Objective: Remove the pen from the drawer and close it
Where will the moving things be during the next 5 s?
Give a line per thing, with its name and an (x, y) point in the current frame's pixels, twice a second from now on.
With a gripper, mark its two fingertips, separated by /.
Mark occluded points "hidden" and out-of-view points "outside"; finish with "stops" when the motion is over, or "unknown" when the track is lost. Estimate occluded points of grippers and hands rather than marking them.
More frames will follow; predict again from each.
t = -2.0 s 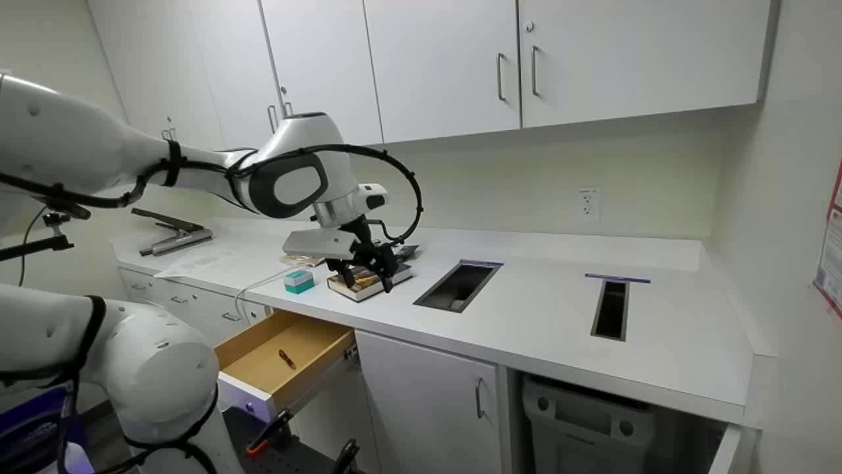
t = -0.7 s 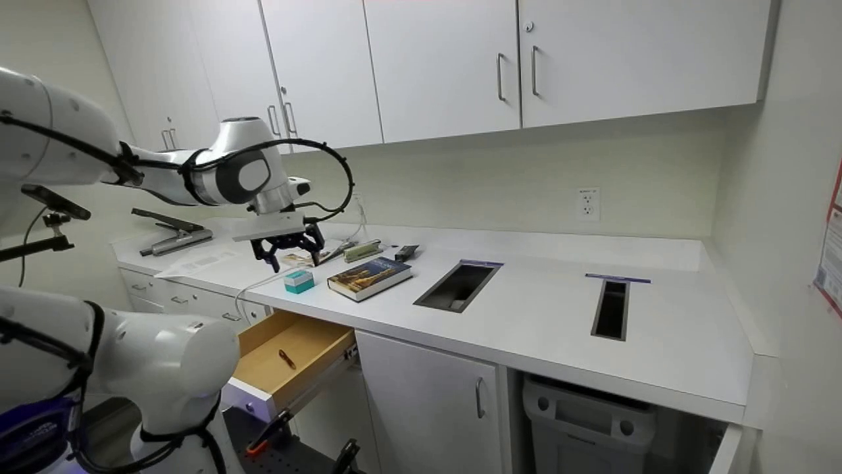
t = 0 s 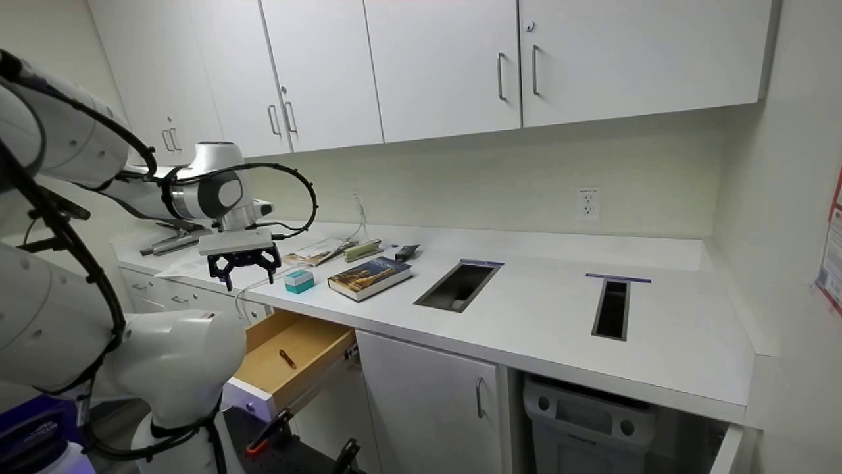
gripper: (271, 282)/(233, 289) (273, 282)/(237, 290) (280, 321)/(246, 331) (278, 347)/(246, 358) (289, 353)/(260, 365) (288, 349)/(260, 363) (291, 347)/(264, 360) (295, 349)/(270, 362) (293, 355)/(275, 365) (287, 358)/(283, 360) (286, 350)/(282, 352)

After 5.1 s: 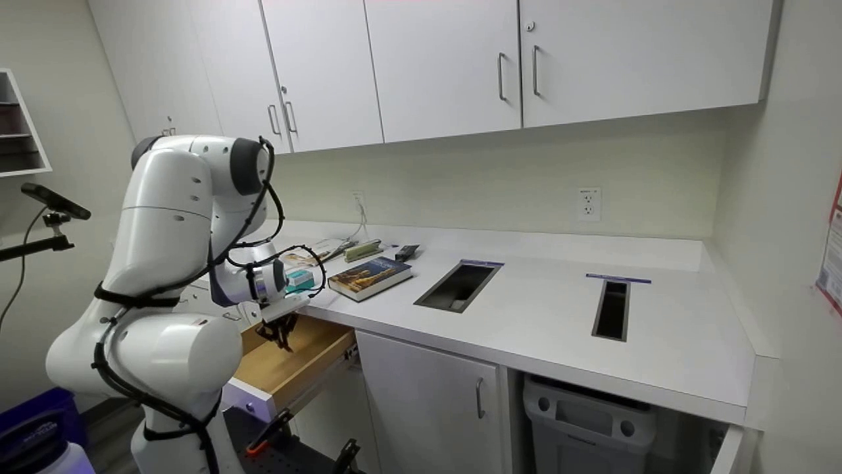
black pen: (284, 344) (289, 299) (317, 279) (321, 289) (325, 297) stops
gripper: (285, 345)/(282, 347) (291, 297)/(288, 299) (319, 278)/(316, 281) (327, 288)/(324, 291) (327, 296)/(323, 298) (329, 290)/(322, 296) (315, 280)/(294, 294) (283, 288)/(254, 298) (248, 316)/(213, 323) (247, 319)/(212, 326) (212, 338)/(175, 349)

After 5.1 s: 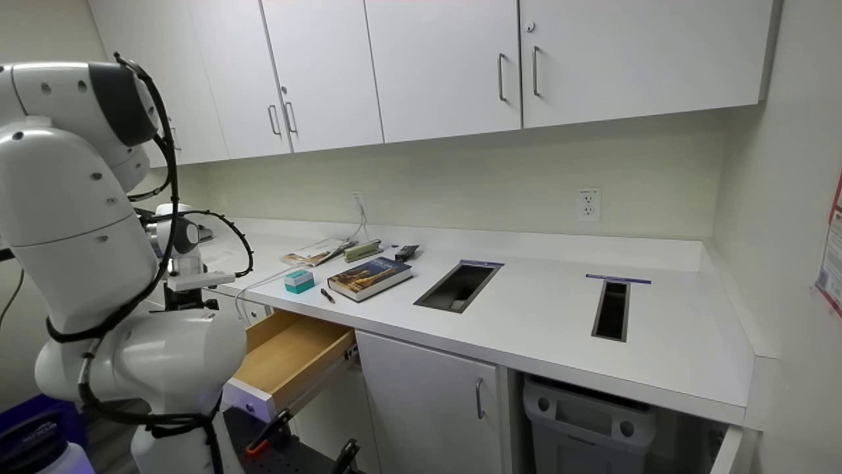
wooden drawer with white front: (282, 363) (282, 363) (282, 363) (282, 363) (282, 363) (282, 363) (285, 362) (290, 359) (296, 355) (302, 352) (309, 347)
gripper: (207, 341)/(170, 353) (182, 367)/(147, 382) (174, 380)/(142, 394) (181, 374)/(162, 388) (179, 380)/(178, 386) (183, 384)/(185, 386) (190, 382)/(190, 382) (207, 379)/(208, 379) (230, 365)/(230, 365) (247, 355)/(247, 355) (250, 355)/(250, 355)

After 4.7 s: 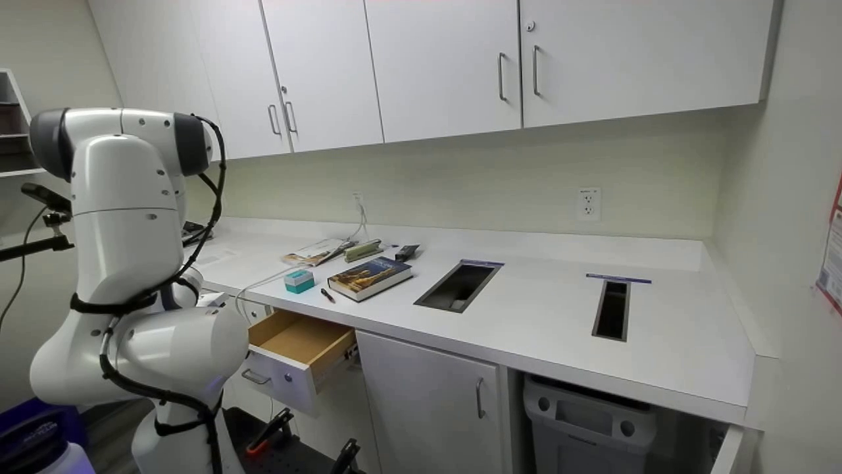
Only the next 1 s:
wooden drawer with white front: (304, 350) (313, 344) (332, 332)
gripper: (246, 356)/(246, 356) (264, 352)/(264, 352) (294, 348)/(294, 348)

